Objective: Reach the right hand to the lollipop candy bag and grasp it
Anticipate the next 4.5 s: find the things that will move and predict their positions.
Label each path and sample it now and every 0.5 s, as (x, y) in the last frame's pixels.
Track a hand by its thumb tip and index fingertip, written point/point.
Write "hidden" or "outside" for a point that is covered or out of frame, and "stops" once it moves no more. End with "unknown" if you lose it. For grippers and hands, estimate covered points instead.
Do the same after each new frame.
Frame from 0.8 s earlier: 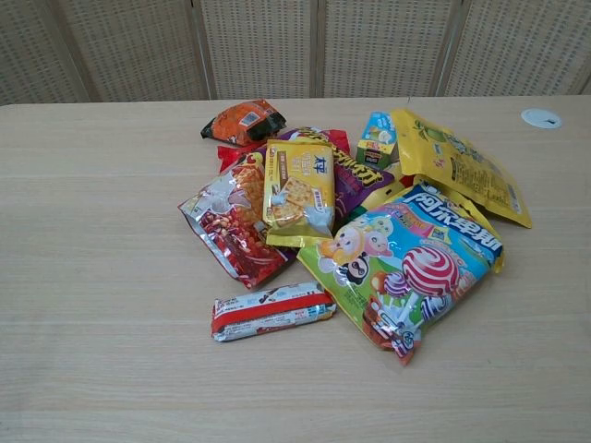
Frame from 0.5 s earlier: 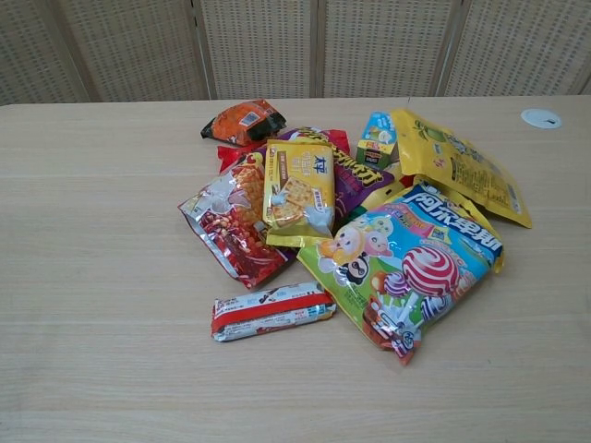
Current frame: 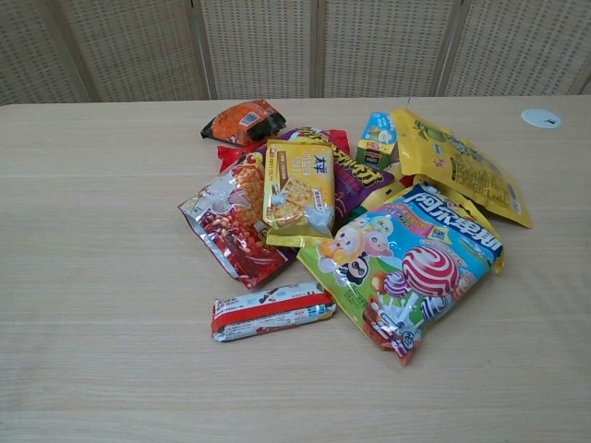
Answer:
lollipop candy bag: (404, 264) (404, 264) (404, 264) (404, 264) (404, 264) (405, 265) (403, 266) (410, 276) (457, 295) (459, 220)
right robot hand: outside outside (543, 303)/(453, 194) (485, 311)/(391, 216) (449, 303)/(361, 216) (435, 297)/(353, 214) (424, 297)/(348, 211) (420, 304)/(366, 234) (435, 309)/(404, 253) (419, 240)/(388, 175)

